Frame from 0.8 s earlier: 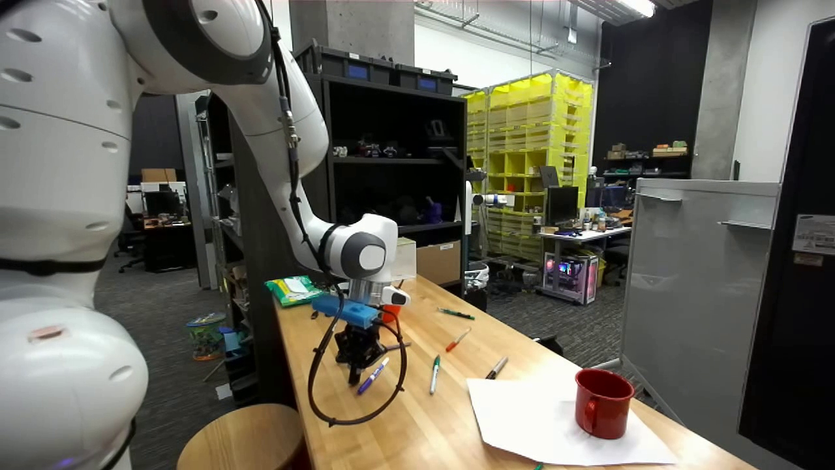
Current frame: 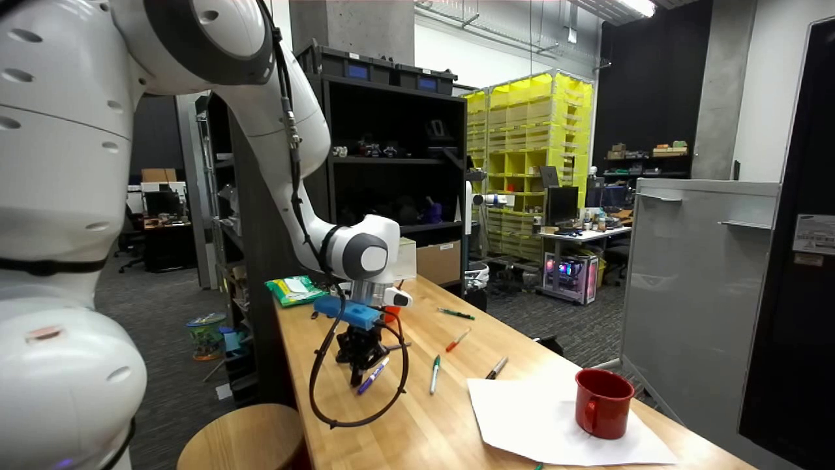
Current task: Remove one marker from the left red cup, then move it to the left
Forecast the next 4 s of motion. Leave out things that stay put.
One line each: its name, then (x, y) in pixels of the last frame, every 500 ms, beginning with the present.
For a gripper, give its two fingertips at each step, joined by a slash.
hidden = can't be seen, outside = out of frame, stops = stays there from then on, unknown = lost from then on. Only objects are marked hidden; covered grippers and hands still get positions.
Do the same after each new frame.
purple marker: (373, 376) (373, 376) (379, 377) (386, 378) (400, 380) (420, 383) (431, 384) stops
gripper: (357, 385)/(357, 384) (359, 385)/(358, 385) (361, 387)/(361, 386) (364, 388)/(363, 388) (370, 384)/(361, 381) (378, 342)/(353, 337) (373, 298)/(347, 296) (372, 284)/(352, 282) (385, 280)/(367, 275)

